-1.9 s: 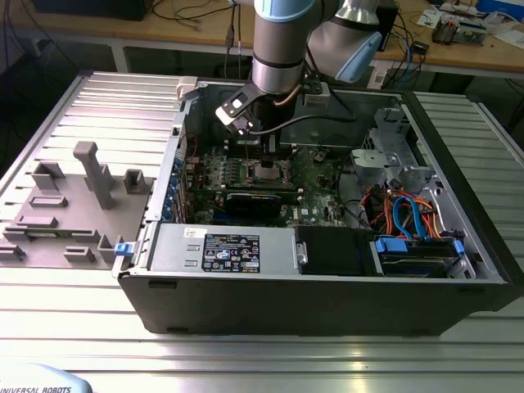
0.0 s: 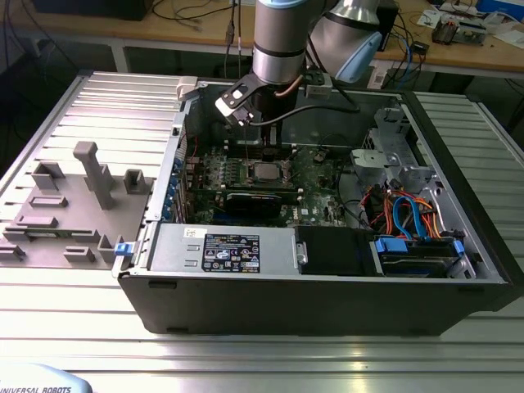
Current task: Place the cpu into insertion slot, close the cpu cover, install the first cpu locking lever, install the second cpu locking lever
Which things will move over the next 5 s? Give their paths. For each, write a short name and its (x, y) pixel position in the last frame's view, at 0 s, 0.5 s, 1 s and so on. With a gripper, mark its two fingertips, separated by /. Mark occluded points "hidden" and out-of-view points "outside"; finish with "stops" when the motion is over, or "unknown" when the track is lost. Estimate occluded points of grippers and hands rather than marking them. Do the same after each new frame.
gripper: (268, 160)/(268, 160) (268, 159)/(268, 159) (268, 158)/(268, 158) (268, 157)/(268, 157) (268, 155)/(268, 155) (268, 152)/(268, 152) (269, 149)/(269, 149) stops

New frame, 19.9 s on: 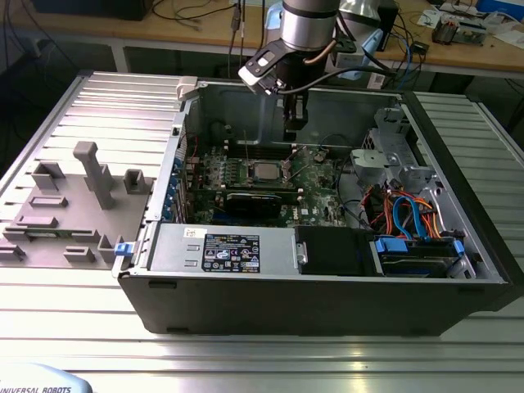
gripper: (289, 139)/(289, 139) (296, 140)/(296, 140) (298, 144)/(298, 144) (298, 144)/(298, 144) (298, 144)/(298, 144) (299, 144)/(299, 144) (306, 145)/(306, 145) (314, 149)/(313, 148) (320, 153)/(320, 153) (319, 157)/(319, 157) (314, 158)/(314, 158)

